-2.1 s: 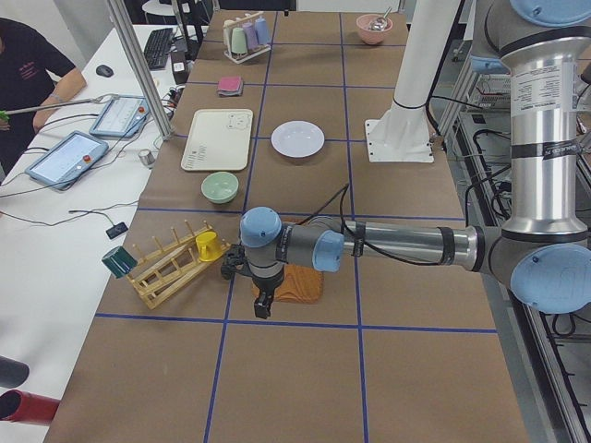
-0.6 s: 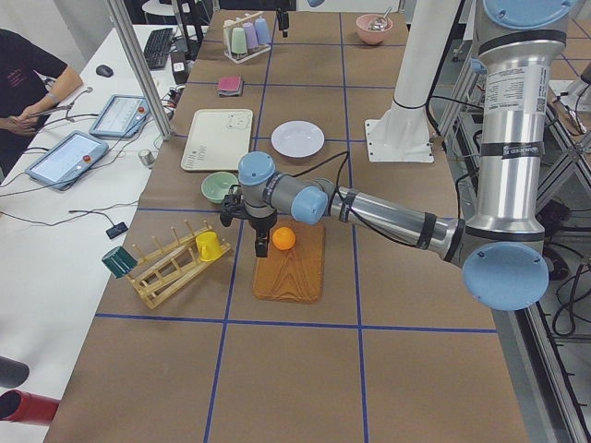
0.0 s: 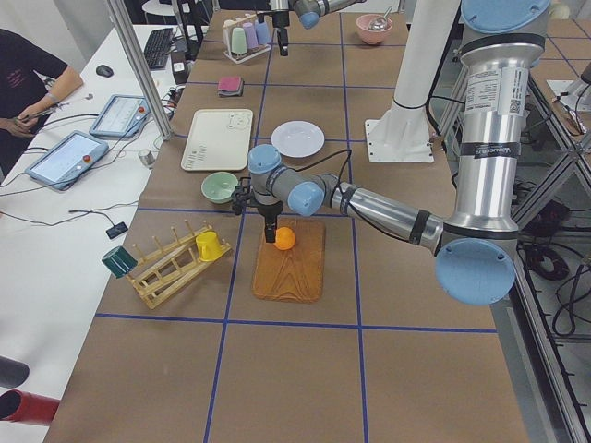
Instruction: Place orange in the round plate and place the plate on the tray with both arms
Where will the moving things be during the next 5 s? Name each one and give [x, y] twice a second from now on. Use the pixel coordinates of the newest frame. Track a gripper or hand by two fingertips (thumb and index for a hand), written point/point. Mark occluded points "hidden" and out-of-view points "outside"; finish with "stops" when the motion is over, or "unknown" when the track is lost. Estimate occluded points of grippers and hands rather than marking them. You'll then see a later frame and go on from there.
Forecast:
orange: [284, 238] [284, 238] [284, 238] [284, 238] [284, 236] [283, 213] [282, 191] [291, 157] [299, 135] [301, 137] [303, 140]
robot's left gripper: [273, 241]/[274, 218] [272, 247]/[274, 224] [271, 249]/[272, 227] [275, 248]/[275, 226] [282, 252]/[282, 231] [284, 248]/[283, 230] [281, 211]/[280, 194] [293, 156]/[289, 143] [300, 139]/[297, 128] [302, 137]/[298, 125] [298, 136]/[294, 121]
robot's right gripper: [286, 54]/[284, 53] [287, 61]/[286, 62] [288, 62]/[286, 62] [289, 62]/[287, 63] [289, 62]/[287, 63] [289, 62]/[287, 63] [292, 67]/[289, 68] [290, 73]/[288, 75] [293, 85]/[293, 89] [302, 96]/[302, 101] [306, 100]/[306, 106]

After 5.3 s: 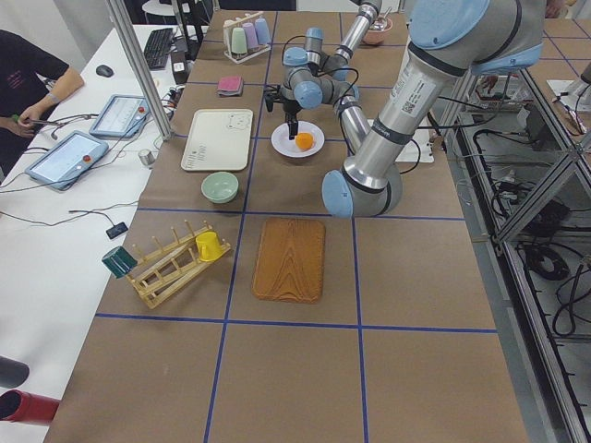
orange: [304, 141] [300, 143] [300, 143] [300, 144] [300, 145] [302, 148] [302, 149] [290, 144] [277, 139] [251, 134] [229, 132]
white round plate: [297, 139] [297, 139] [297, 140] [297, 140] [297, 141] [297, 144] [296, 144] [286, 138] [276, 132] [252, 126] [232, 122]
robot's left gripper: [293, 138]/[289, 123] [283, 148]/[282, 131] [280, 149]/[280, 132] [280, 150]/[280, 133] [280, 150]/[280, 133] [278, 150]/[278, 133] [277, 149]/[277, 132] [273, 155]/[273, 137] [261, 171]/[266, 153] [251, 183]/[258, 165] [250, 184]/[257, 166]
robot's right gripper: [306, 101]/[305, 107] [303, 105]/[302, 110] [302, 112]/[301, 116] [302, 118]/[301, 121] [303, 123]/[302, 125] [302, 123]/[301, 125] [301, 122]/[301, 123] [298, 118]/[298, 118] [282, 108]/[282, 108] [260, 101]/[261, 101] [245, 105]/[246, 105]

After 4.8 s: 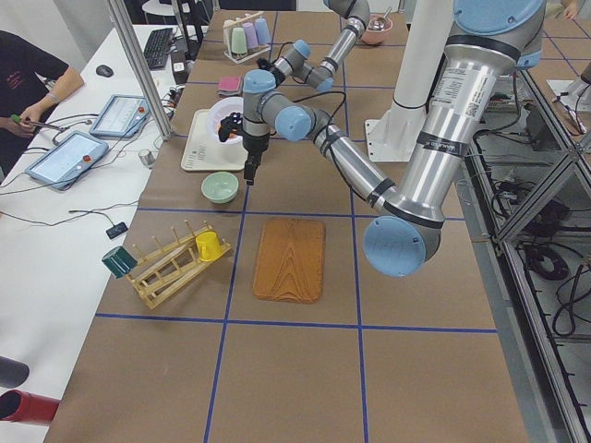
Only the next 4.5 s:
white round plate: [233, 121] [231, 126] [231, 130] stops
hand on the left: [29, 126]/[32, 135] [28, 127]/[32, 135] [20, 126]/[24, 133] [8, 124]/[12, 130] [16, 130]/[21, 135] [25, 135]/[31, 141] [30, 138]/[36, 144] [30, 137]/[37, 142] [23, 140]/[29, 145] [20, 143]/[26, 147]
hand on the right: [19, 118]/[24, 126] [19, 119]/[24, 127] [17, 119]/[21, 128] [13, 119]/[17, 128] [21, 121]/[23, 131] [30, 123]/[29, 133] [34, 124]/[32, 134] outside [14, 127]/[11, 136] [16, 130]/[12, 137]
robot's left gripper: [250, 184]/[257, 166] [250, 184]/[257, 166] [251, 184]/[257, 166] [250, 184]/[257, 166] [250, 184]/[257, 166] [250, 184]/[257, 166] [246, 205]/[256, 185] [251, 239]/[263, 216] [260, 275]/[270, 247] [269, 289]/[278, 260]
robot's right gripper: [248, 103]/[248, 104] [243, 108]/[244, 109] [247, 115]/[247, 115] [246, 115]/[249, 117] [246, 108]/[255, 112] [254, 98]/[262, 96] [256, 68]/[259, 60] [262, 35]/[260, 26] [269, 20]/[268, 11] [279, 14]/[278, 5]

